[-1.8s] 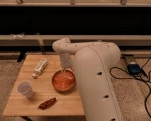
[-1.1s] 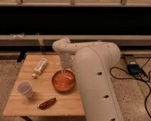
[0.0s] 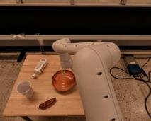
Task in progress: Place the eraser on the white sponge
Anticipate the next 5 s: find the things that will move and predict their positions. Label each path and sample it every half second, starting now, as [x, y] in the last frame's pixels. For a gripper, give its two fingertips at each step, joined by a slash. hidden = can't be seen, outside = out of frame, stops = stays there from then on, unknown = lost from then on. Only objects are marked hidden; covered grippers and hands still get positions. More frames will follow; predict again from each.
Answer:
black eraser: hidden hidden hidden [97, 94] [97, 94] [97, 94] [99, 95] [101, 97] [103, 97] [102, 93] [96, 83]
robot's right gripper: [63, 77]/[76, 74] [64, 76]/[77, 74] [73, 78]/[86, 76] [80, 84]/[92, 79] [85, 89]/[95, 82] [90, 94]/[99, 86] [91, 95]/[100, 88] [91, 95]/[100, 88] [96, 92]/[98, 90] [96, 88]/[97, 88] [89, 77]/[90, 76]

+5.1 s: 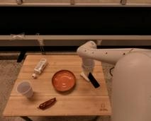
black eraser: [94, 80] [90, 71] [89, 70] [88, 72] hidden [87, 73] hidden [89, 72] [89, 72] hidden hidden
robot's right gripper: [88, 75]/[88, 74] [84, 66]/[85, 66] [84, 66]/[84, 66] [81, 69]/[85, 66] [78, 71]/[87, 64] [79, 71]/[87, 64] [79, 71]/[88, 64] [81, 69]/[91, 63] [81, 68]/[91, 64] [81, 69]/[91, 65] [81, 70]/[91, 66]

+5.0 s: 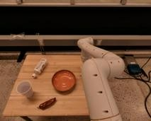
black eraser: hidden hidden hidden [91, 71] [91, 71] [91, 71] [92, 71] [93, 71] [91, 72] [89, 74] [88, 76]
white sponge: [86, 76] [86, 76] [86, 76] [87, 77] [87, 77] [87, 78] stops
robot's right gripper: [81, 70]/[91, 66] [84, 70]/[90, 68] [88, 67]/[89, 67] [87, 67]/[88, 67] [87, 68]/[88, 67] [86, 68]/[87, 68] [86, 69]/[87, 69] [89, 68]/[90, 68] [86, 69]/[87, 69] [85, 71]/[85, 71] [84, 74]/[85, 73]

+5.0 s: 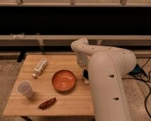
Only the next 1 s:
robot's right gripper: [84, 74]/[85, 73] [80, 76]/[87, 71] [79, 76]/[90, 69]

